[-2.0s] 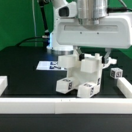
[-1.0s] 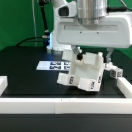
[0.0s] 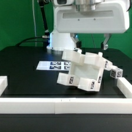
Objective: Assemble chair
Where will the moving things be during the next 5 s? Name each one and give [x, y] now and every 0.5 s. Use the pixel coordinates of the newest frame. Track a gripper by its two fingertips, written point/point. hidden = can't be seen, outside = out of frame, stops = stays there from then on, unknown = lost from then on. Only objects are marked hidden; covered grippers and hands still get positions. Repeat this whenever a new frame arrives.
white chair assembly: [86, 69] [84, 72] stops
gripper: [80, 48]/[102, 49] [73, 55]/[94, 57] [70, 58]/[91, 60] [68, 60]/[90, 62] [74, 50]/[97, 51] [86, 45]/[108, 45] [91, 47]/[113, 47] [104, 47]/[124, 48] [107, 48]/[126, 50] [114, 51]/[131, 53] [119, 51]/outside

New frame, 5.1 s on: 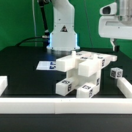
white chair assembly: [84, 72] [84, 72] [84, 72] [84, 72] [81, 73] [78, 75] [74, 76] stops
gripper: [119, 51]/outside [121, 56]/outside [117, 59]/outside [111, 60]/[129, 63] [108, 61]/[126, 64] [103, 62]/[122, 64] [99, 63]/[118, 66] [103, 62]/[121, 65] [104, 63]/[121, 66] [104, 63]/[121, 66] [103, 63]/[121, 66]

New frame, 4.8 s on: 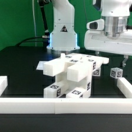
white chair assembly: [73, 77] [73, 77] [73, 77] [71, 77] [70, 76] [73, 72] [74, 71] stops
gripper: [103, 63]/[121, 66] [102, 64]/[121, 65] [106, 67]/[124, 68] [107, 67]/[125, 67] [109, 67]/[124, 65] [112, 67]/[127, 64] [110, 67]/[126, 65] [100, 59]/[118, 56] [98, 59]/[116, 56] [81, 49]/[100, 46] [75, 48]/[96, 47]

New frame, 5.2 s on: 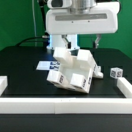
white chair assembly: [74, 71] [74, 71] [74, 71] [73, 71] [71, 74] [70, 76] stops
gripper: [71, 48]/[92, 48] [70, 48]/[91, 49] [65, 49]/[87, 49] [59, 51]/[82, 52] [61, 57]/[84, 58] [59, 62]/[83, 64] [58, 64]/[83, 65] [67, 50]/[92, 51] [82, 39]/[104, 39] [85, 41]/[106, 41] [99, 44]/[118, 45]

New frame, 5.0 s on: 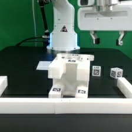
white cube nut with tags: [117, 73] [117, 73] [117, 73] [117, 73] [117, 73] [117, 73] [117, 73] [117, 73] [115, 72] [114, 65] [113, 52]
gripper: [99, 44]/[118, 45] [103, 46]/[122, 47] [106, 54]/[123, 57] [107, 61]/[124, 65] [107, 61]/[124, 66] [108, 64]/[125, 69] [108, 68]/[124, 73] [108, 70]/[124, 76] [112, 72]/[119, 74] [111, 63]/[118, 66] [109, 52]/[117, 54]

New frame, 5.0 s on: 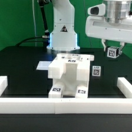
white cube nut with tags: [113, 52] [111, 46] [109, 42] [101, 41] [95, 42] [91, 43] [87, 45] [86, 47] [86, 50] [85, 52] [85, 53]
gripper: [109, 52]/[117, 54] [109, 52]/[117, 54] [106, 43]/[115, 44] [97, 40]/[107, 41] [93, 42]/[103, 42] [83, 44]/[94, 44] [81, 45]/[92, 46] [81, 48]/[92, 48] [80, 51]/[91, 51] [79, 52]/[90, 53] [79, 53]/[90, 54]

